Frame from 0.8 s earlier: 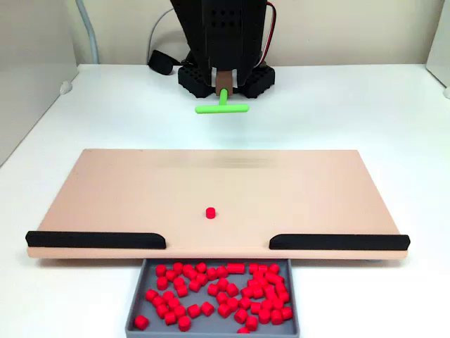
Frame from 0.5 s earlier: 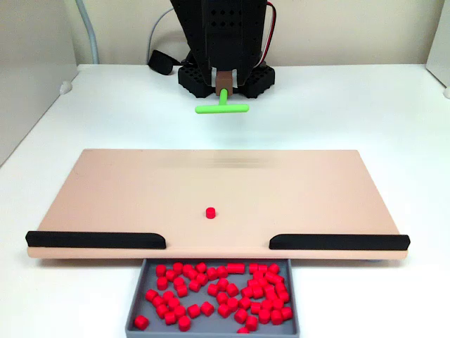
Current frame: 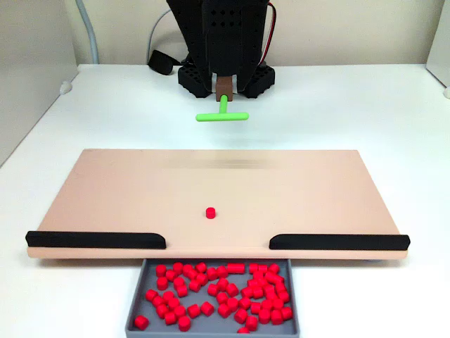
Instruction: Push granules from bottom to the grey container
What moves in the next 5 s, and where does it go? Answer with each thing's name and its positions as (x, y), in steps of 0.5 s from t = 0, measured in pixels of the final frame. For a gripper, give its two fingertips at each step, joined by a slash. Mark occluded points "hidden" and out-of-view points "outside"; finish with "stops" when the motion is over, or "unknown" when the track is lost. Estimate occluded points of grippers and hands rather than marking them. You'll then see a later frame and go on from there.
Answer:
green T-shaped pusher with brown handle: (223, 101) (224, 104) (224, 104) (224, 104) (224, 114) (216, 132) (212, 150) (212, 168) (210, 170) (213, 185) (214, 212)
red cylindrical granule: (210, 213) (210, 213) (210, 213) (210, 213) (210, 213) (210, 213) (210, 213) (210, 213) (210, 213) (210, 218) (201, 257)
black robot gripper: (212, 89)/(236, 90) (214, 92)/(237, 92) (214, 92)/(237, 92) (214, 92)/(237, 92) (213, 100)/(237, 101) (206, 116)/(230, 116) (201, 134)/(225, 134) (200, 152)/(224, 152) (200, 154)/(224, 154) (203, 167)/(227, 167) (203, 191)/(229, 192)

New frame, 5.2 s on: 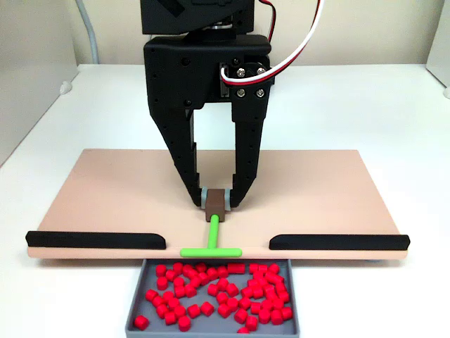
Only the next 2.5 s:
green T-shaped pusher with brown handle: (213, 226) (215, 223) (237, 161) (239, 120) (222, 111) (219, 110)
black robot gripper: (202, 204)/(230, 204) (203, 199)/(231, 200) (222, 143)/(250, 143) (224, 105)/(251, 104) (212, 96)/(238, 96) (209, 96)/(235, 96)

